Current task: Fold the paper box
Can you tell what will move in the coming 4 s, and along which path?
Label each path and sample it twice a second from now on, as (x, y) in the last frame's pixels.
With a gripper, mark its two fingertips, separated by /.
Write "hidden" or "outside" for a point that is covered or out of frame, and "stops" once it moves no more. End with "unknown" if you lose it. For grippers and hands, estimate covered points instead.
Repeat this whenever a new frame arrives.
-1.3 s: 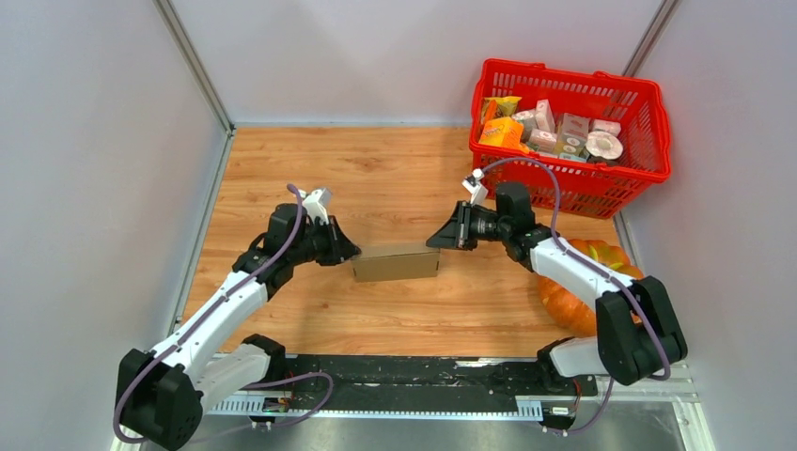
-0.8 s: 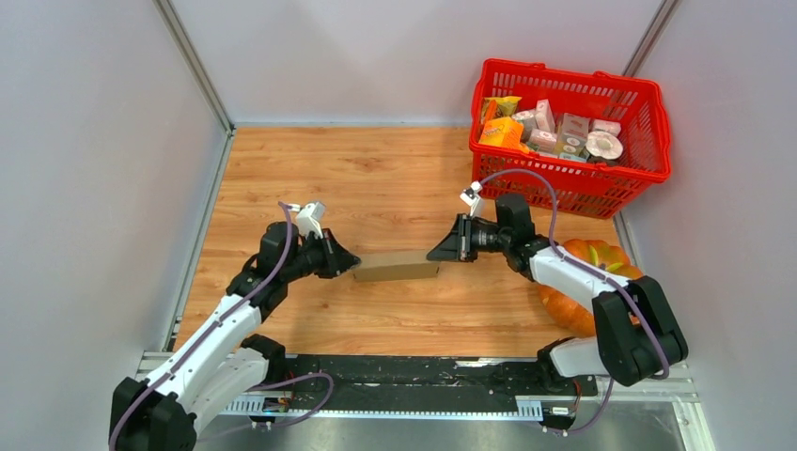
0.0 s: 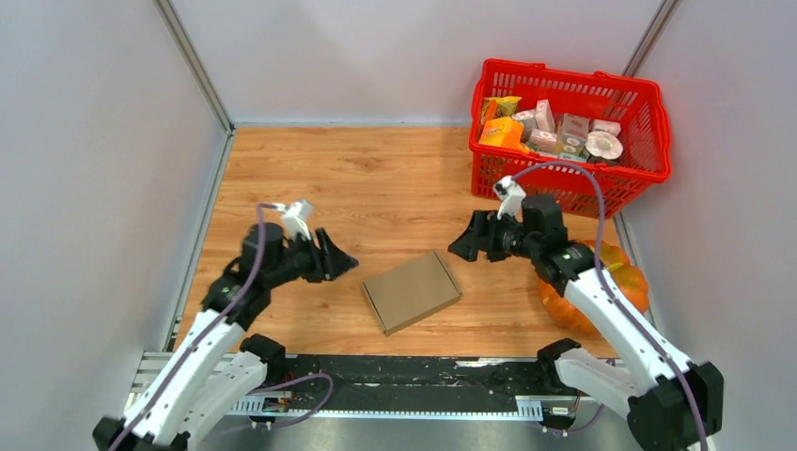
brown cardboard box: (411, 293) (426, 291) (442, 290) (459, 294) (472, 307) (473, 314) (471, 317) stops
robot's left gripper: (345, 263)/(357, 262) (367, 305)/(377, 302) (387, 289)/(394, 287) (423, 292)/(428, 291) (433, 302)/(438, 302) (432, 313)/(438, 312) (422, 316)/(438, 317) (315, 230)/(333, 239) (207, 225)/(220, 242)
robot's right gripper: (449, 248)/(473, 245) (441, 274)/(457, 274) (450, 273)/(461, 274) (487, 290)/(502, 296) (497, 304)/(513, 312) (498, 312)/(513, 320) (488, 311)/(513, 323) (523, 236)/(558, 243) (608, 230)/(650, 225)

